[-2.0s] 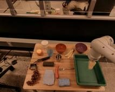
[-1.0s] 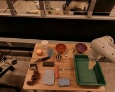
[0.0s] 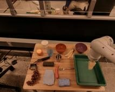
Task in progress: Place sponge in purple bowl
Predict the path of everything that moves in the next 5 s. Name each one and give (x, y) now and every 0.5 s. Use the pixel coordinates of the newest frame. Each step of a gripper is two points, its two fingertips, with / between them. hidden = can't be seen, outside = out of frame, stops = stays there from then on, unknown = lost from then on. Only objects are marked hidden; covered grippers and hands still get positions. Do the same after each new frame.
robot's right gripper: (90, 68)/(86, 55) (88, 70)/(83, 57) (84, 72)/(81, 58) (82, 74)/(78, 60) (81, 76)/(77, 62) (79, 89)/(74, 73) (71, 91)/(65, 76) (69, 91)/(63, 76) stops

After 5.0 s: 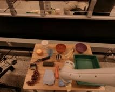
blue sponge: (64, 82) (64, 82) (64, 82) (64, 82) (64, 82) (64, 83) (65, 83) (66, 80) (67, 72) (69, 65) (70, 64)
robot's right gripper: (69, 90)/(63, 76) (69, 90)/(63, 76) (69, 88)/(64, 74) (69, 89)/(64, 75) (69, 89)/(64, 75) (67, 86)/(65, 79) (67, 82)/(66, 81) (68, 79)/(67, 78) (69, 71)/(68, 70) (73, 63)/(72, 62) (73, 63)/(72, 62)

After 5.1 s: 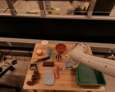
blue sponge: (70, 64) (71, 62) (74, 57) (76, 52) (77, 52) (78, 51) (78, 49) (79, 47) (81, 46) (80, 46) (80, 45)
robot's right gripper: (72, 63)/(72, 62) (74, 61)/(73, 60) (77, 56)/(76, 55) (79, 52)/(78, 51) (79, 52)/(79, 51) (81, 51)/(80, 50) (80, 49)/(80, 48) (82, 47)/(82, 46) (84, 47)/(84, 46) (82, 46)/(82, 45) (82, 45)/(82, 44)

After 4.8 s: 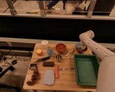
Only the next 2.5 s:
blue sponge: (80, 45) (81, 45) (81, 45) (81, 44) (81, 48) (81, 48)
robot's right gripper: (82, 45)/(82, 44) (83, 45)/(83, 44) (83, 47)/(83, 42) (83, 48)/(83, 41) stops

